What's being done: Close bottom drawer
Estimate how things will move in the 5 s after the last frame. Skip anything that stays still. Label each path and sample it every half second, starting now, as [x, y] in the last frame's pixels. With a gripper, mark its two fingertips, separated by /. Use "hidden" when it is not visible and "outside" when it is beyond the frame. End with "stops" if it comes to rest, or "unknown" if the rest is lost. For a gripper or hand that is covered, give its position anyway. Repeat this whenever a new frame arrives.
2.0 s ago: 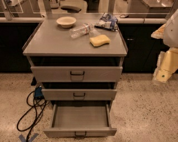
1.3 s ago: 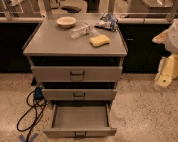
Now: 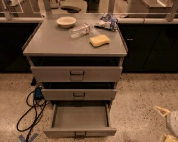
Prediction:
robot gripper: [155, 107]/[160, 141] [154, 109]/[158, 141] [153, 110]/[156, 141] [136, 118]/[137, 141] [119, 125]/[117, 141] [113, 128]/[111, 141] [107, 131]/[104, 141] [104, 135]/[102, 141] outside outside [107, 136]/[103, 141]

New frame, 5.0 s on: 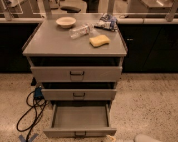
gray drawer with black handle: [80, 120] [80, 120] [80, 120] [80, 120] [80, 120] [80, 120] [81, 118] [80, 116] [81, 111] stops
robot gripper: [107, 136]/[103, 141] [106, 133]/[101, 141] [105, 130]/[99, 141] [104, 128]/[98, 141] [106, 127]/[98, 141] [106, 129]/[97, 141] [106, 130]/[97, 141] [104, 125]/[95, 140] [102, 117]/[93, 136] [102, 117]/[93, 136] [103, 118]/[94, 138]

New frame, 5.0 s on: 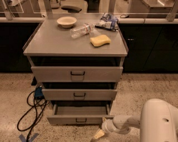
gray drawer with black handle: [81, 111] [81, 111] [81, 111] [81, 111] [81, 110] [81, 107] [81, 104] stops
robot gripper: [103, 118]/[94, 138] [103, 124]/[94, 140] [103, 131]/[94, 141] [101, 127]/[93, 141] [98, 120]/[93, 139] [98, 116]/[92, 136] [96, 111]/[91, 129] [97, 111]/[91, 128] [99, 110]/[92, 127] [102, 110]/[94, 125] [112, 111]/[99, 123]

